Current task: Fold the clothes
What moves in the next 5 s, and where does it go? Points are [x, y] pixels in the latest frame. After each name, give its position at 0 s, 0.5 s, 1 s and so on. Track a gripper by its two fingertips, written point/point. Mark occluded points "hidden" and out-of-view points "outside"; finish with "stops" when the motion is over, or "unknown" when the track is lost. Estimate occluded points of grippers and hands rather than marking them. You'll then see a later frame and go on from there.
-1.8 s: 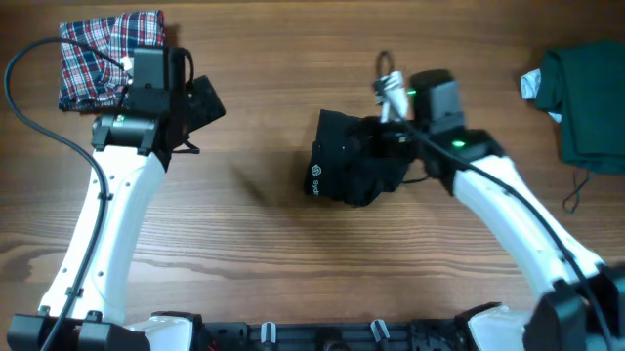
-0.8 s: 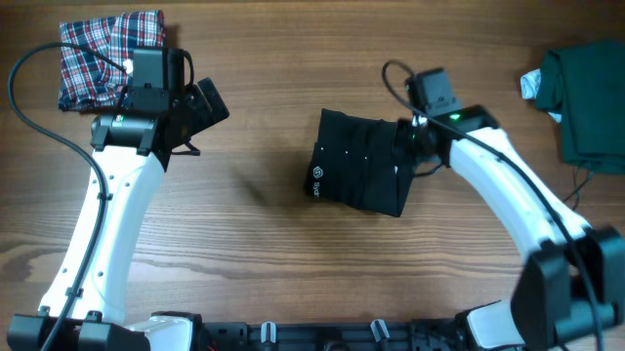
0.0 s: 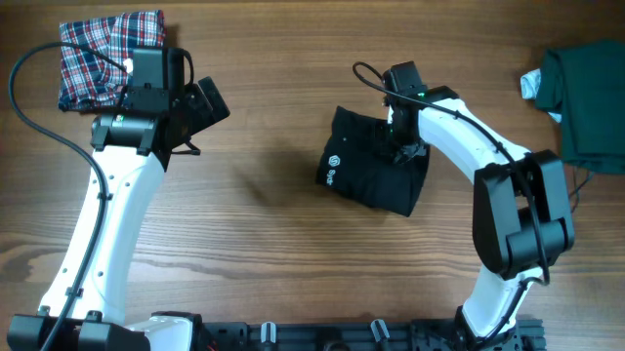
black polo shirt with white logo: [374, 161] [379, 160] [382, 159] [382, 159] [382, 159] [382, 159] [386, 156] [390, 153] [400, 161] [415, 167] [404, 154]
robot's left gripper: [165, 123]/[212, 101] [165, 123]/[212, 101] [165, 123]/[213, 101] [229, 125]/[269, 114] [311, 147]/[343, 148] [321, 147]/[349, 152] [346, 175]/[374, 187] [340, 135]/[373, 146] [359, 143]/[388, 154] [378, 168]/[397, 175] [389, 165]/[391, 165]
robot's right gripper: [389, 150]/[389, 150] [405, 135]/[408, 136] [392, 176]/[394, 176] [397, 128]/[444, 137] [406, 135]/[455, 144] [398, 140]/[444, 149] [398, 147]/[445, 154] [399, 157]/[446, 161] stops

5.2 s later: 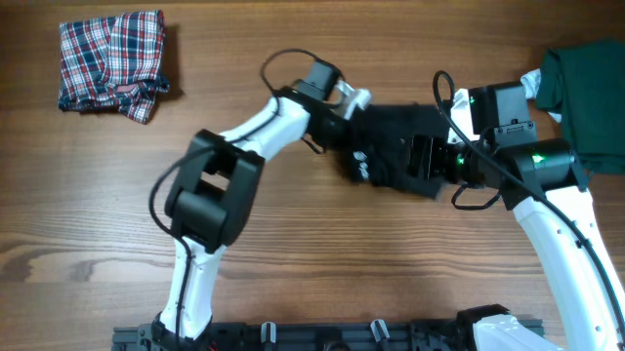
black polo shirt with white logo: [396, 147] [345, 88] [269, 57] [193, 26] [136, 31] [111, 51] stops
folded plaid garment: [112, 63] [112, 63] [112, 63] [112, 63] [102, 72] [91, 82] stops
robot's left gripper: [370, 148]/[372, 148] [315, 93]/[316, 93] [240, 56]/[242, 56] [169, 9]/[172, 8] [95, 52]/[97, 51] [77, 66]/[87, 59] [52, 82]/[68, 67] [95, 29]/[95, 29] [90, 74]/[90, 74] [67, 63]/[67, 63] [69, 54]/[73, 52]

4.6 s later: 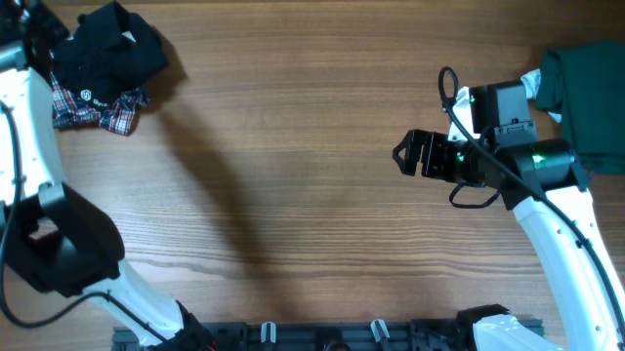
robot's left gripper: [35, 24]/[35, 24] [81, 67]/[86, 64] [65, 32]/[68, 30] [103, 40]/[113, 35] [93, 41]/[104, 35] [75, 65]/[87, 57] [63, 75]/[84, 61] [73, 33]/[97, 17] [84, 48]/[111, 32] outside [46, 88]/[110, 71]
robot's right gripper: [397, 152]/[443, 161] [397, 151]/[443, 161] [397, 151]/[443, 160] [395, 151]/[441, 160] [395, 151]/[441, 161] [395, 151]/[441, 160] [394, 144]/[440, 152] [395, 140]/[441, 149] [396, 141]/[442, 150] [422, 126]/[474, 135] [438, 129]/[494, 139]

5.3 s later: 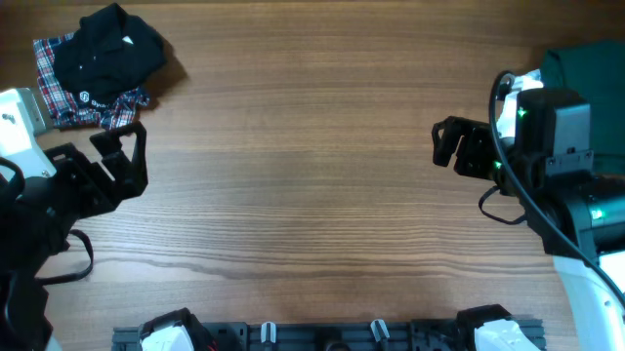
robot's left gripper: [74, 143]/[138, 125] [77, 145]/[140, 127] [77, 146]/[140, 127] [78, 147]/[140, 128] [78, 147]/[140, 128] [78, 147]/[140, 128] [78, 147]/[140, 128] [78, 147]/[140, 128] [86, 159]/[147, 140] [182, 153]/[232, 169] [191, 176]/[240, 194]
robot's right gripper: [437, 128]/[493, 138] [436, 127]/[492, 138] [436, 127]/[492, 138] [459, 117]/[516, 121] [447, 168]/[496, 167] [449, 175]/[500, 174] [442, 180]/[492, 177] stops

